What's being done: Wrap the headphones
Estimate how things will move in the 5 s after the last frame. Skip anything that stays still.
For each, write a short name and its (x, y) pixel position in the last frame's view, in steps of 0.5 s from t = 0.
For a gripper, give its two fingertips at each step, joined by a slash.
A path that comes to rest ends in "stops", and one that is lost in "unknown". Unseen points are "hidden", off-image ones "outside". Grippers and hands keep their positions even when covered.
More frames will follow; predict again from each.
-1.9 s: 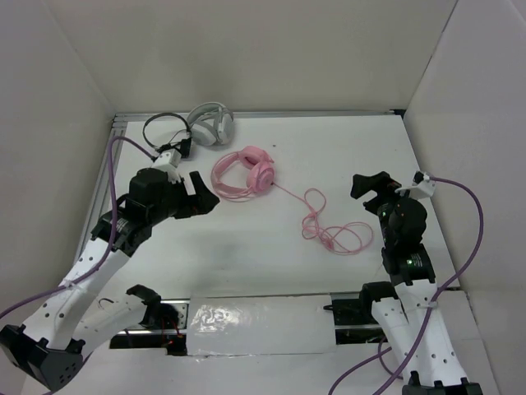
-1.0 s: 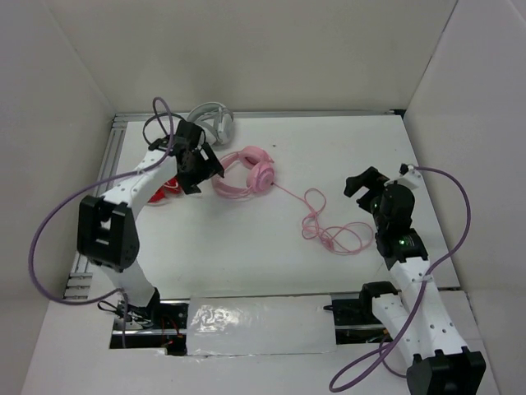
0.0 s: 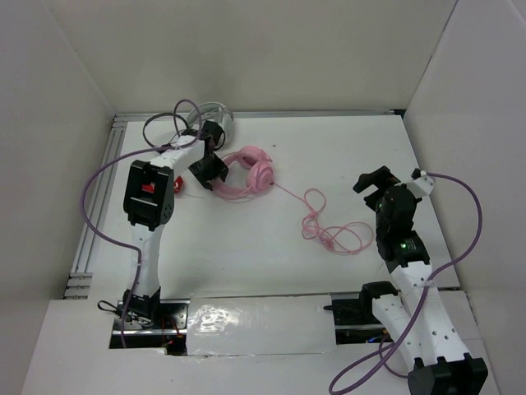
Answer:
pink headphones with cable: (245, 173) (249, 169) (253, 128) (241, 93) (234, 71) (245, 87) (257, 133) (258, 116) (244, 124) (236, 154) (244, 175)
robot's left gripper: (211, 190)/(223, 182) (220, 189)/(220, 189) (214, 133)/(214, 133) (195, 83)/(195, 83) (181, 58)/(181, 58) (196, 75)/(196, 75) (222, 141)/(222, 141) (226, 121)/(226, 121) (211, 141)/(211, 141) (190, 172)/(190, 172) (199, 179)/(199, 179)
robot's right gripper: (363, 175)/(384, 193) (363, 175)/(384, 193) (308, 188)/(337, 190) (295, 184)/(324, 178) (286, 185)/(307, 181) (284, 209)/(284, 209) (309, 196)/(309, 196) (279, 207)/(279, 207) (251, 222)/(251, 222) (272, 211)/(272, 211) (286, 188)/(286, 188)

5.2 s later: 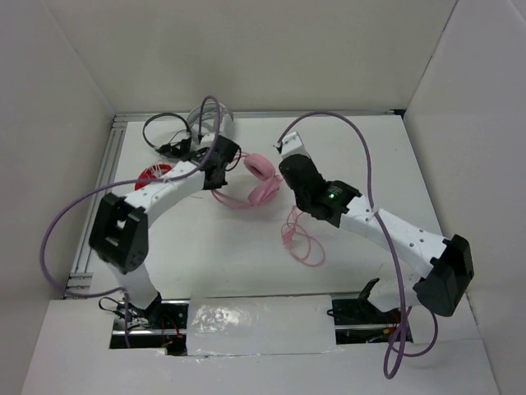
pink headphones with cable: (250, 180) (266, 169) (262, 166) (265, 171) (273, 187) (281, 181) (279, 180) (276, 184) (276, 195) (284, 182) (266, 129)
robot's left gripper: (209, 183)/(209, 183) (229, 160)/(229, 160) (225, 171)/(225, 171) (230, 172)/(230, 172) (231, 180)/(231, 180) (243, 171)/(243, 171) (240, 166)/(240, 166) (238, 161)/(238, 161) (242, 163)/(242, 163) (250, 146)/(250, 146) (225, 98)/(225, 98)
robot's right gripper: (306, 172)/(306, 172) (290, 164)/(290, 164) (285, 175)/(285, 175) (270, 177)/(270, 177) (293, 152)/(294, 152) (285, 135)/(287, 133) (285, 139)/(288, 137) (276, 145)/(278, 140) (283, 148)/(290, 136) (266, 167)/(272, 159) (260, 182)/(263, 179)

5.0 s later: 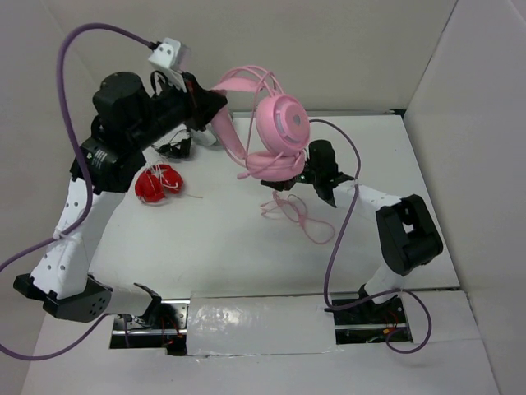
pink headphones with cable: (266, 129) (253, 99) (242, 79) (234, 98) (237, 137) (249, 171) (266, 198) (281, 211) (285, 182) (286, 130) (262, 93)
robot's left gripper: (225, 98)/(225, 98) (206, 72)/(206, 72) (192, 68)/(192, 68) (172, 114)/(172, 114) (173, 137)/(173, 137) (218, 156)/(218, 156) (239, 180)/(239, 180) (253, 184)/(253, 184) (258, 144)/(258, 144) (248, 102)/(248, 102) (211, 67)/(211, 67)
robot's right gripper: (260, 182)/(263, 179) (246, 206)/(248, 204) (249, 238)/(249, 238) (257, 250)/(257, 250) (262, 238)/(262, 238) (288, 186)/(288, 186) (321, 151)/(321, 151) (319, 144)/(319, 144) (286, 159)/(288, 157) (269, 173)/(271, 171) (248, 227)/(250, 226)

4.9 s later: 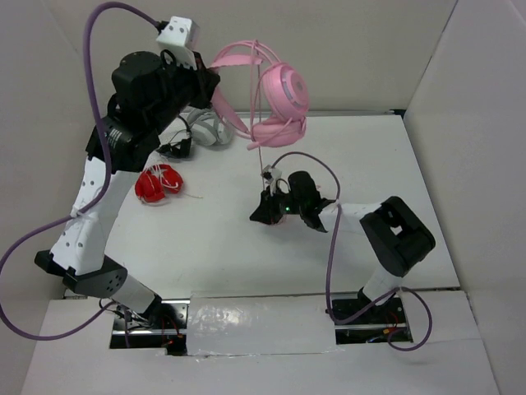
pink headphones with cable: (265, 97) (246, 84) (227, 104) (244, 160) (266, 195) (279, 210) (285, 215) (292, 178) (290, 151) (280, 128) (270, 104)
robot's left gripper: (218, 76)/(218, 76) (197, 63)/(197, 63) (177, 109)/(177, 109) (208, 163)/(208, 163) (225, 190)/(225, 190) (245, 191)/(245, 191) (257, 192)/(257, 192) (260, 150)/(260, 150) (252, 109)/(252, 109) (237, 86)/(237, 86) (219, 64)/(219, 64)
robot's right gripper: (250, 217)/(251, 216) (251, 254)/(251, 254) (262, 252)/(262, 252) (285, 206)/(285, 206) (316, 165)/(316, 165) (314, 143)/(314, 143) (305, 145)/(305, 145) (284, 155)/(286, 154) (263, 164)/(264, 162) (248, 184)/(248, 183) (243, 206)/(244, 205)

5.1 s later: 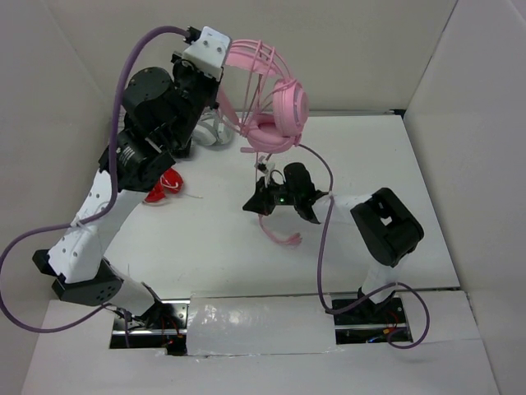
pink headphones with cable: (268, 100) (266, 99) (248, 89) (214, 92) (204, 101) (208, 105) (233, 140) (260, 168) (266, 169) (268, 170) (272, 175)
robot's left gripper: (214, 57)/(214, 57) (223, 67)/(223, 67) (203, 90)/(203, 90) (174, 103)/(174, 103) (159, 110)/(159, 110) (167, 114)/(167, 114) (195, 136)/(195, 136) (231, 150)/(231, 150) (241, 149)/(241, 149) (240, 159)/(240, 159) (237, 166)/(237, 166)
robot's right gripper: (243, 208)/(243, 208) (244, 232)/(244, 232) (238, 224)/(238, 224) (239, 247)/(239, 247) (258, 230)/(258, 230) (255, 225)/(255, 225) (278, 189)/(278, 189) (288, 159)/(288, 159) (275, 163)/(275, 163) (269, 159)/(270, 159) (286, 147)/(286, 146)

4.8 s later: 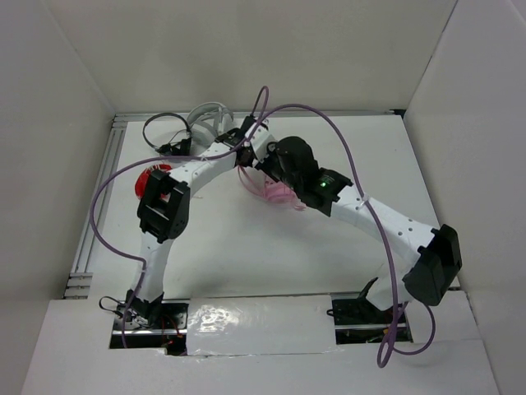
pink headphones with cable: (270, 173) (274, 177) (275, 183) (280, 188) (282, 193) (284, 205) (275, 201) (277, 187) (280, 173) (282, 162) (281, 155)
robot's left gripper: (241, 160)/(241, 160) (240, 162)/(240, 162) (244, 171)/(244, 171) (252, 172)/(252, 172) (252, 169)/(252, 169) (259, 180)/(259, 180) (249, 173)/(249, 173) (251, 163)/(251, 163) (246, 144)/(246, 144) (250, 129)/(250, 129) (248, 122)/(248, 122)
robot's right gripper: (267, 156)/(267, 156) (288, 145)/(288, 145) (289, 142)/(290, 142) (290, 140)/(290, 140) (290, 141)/(291, 140) (284, 153)/(286, 150) (296, 149)/(299, 146) (285, 147)/(288, 145) (271, 152)/(275, 147) (274, 165)/(278, 161) (289, 174)/(300, 170)

